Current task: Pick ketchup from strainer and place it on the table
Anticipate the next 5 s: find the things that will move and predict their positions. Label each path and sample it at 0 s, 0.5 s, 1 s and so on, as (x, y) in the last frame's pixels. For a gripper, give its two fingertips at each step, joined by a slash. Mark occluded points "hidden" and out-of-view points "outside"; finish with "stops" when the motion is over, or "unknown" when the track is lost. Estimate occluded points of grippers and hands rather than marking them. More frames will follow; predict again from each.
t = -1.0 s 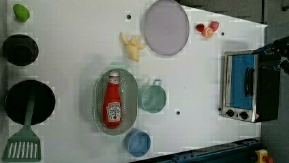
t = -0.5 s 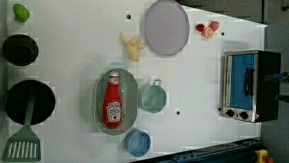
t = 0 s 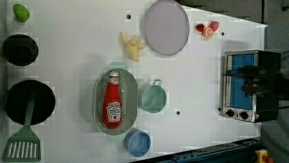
red ketchup bottle: (112, 102) (112, 102) (112, 102) (112, 102) (112, 101) (112, 100) (117, 98) (133, 92) (172, 73) (212, 53) (228, 53)
black robot gripper: (225, 73)/(242, 89) (151, 94)/(158, 97) (123, 106)/(130, 113) (109, 110)/(121, 113) (101, 115)/(119, 116) (101, 113)/(118, 115) (106, 112)/(121, 114) (119, 103)/(134, 106) (159, 80)/(174, 86) (199, 57)/(214, 66) (219, 56)/(233, 65)

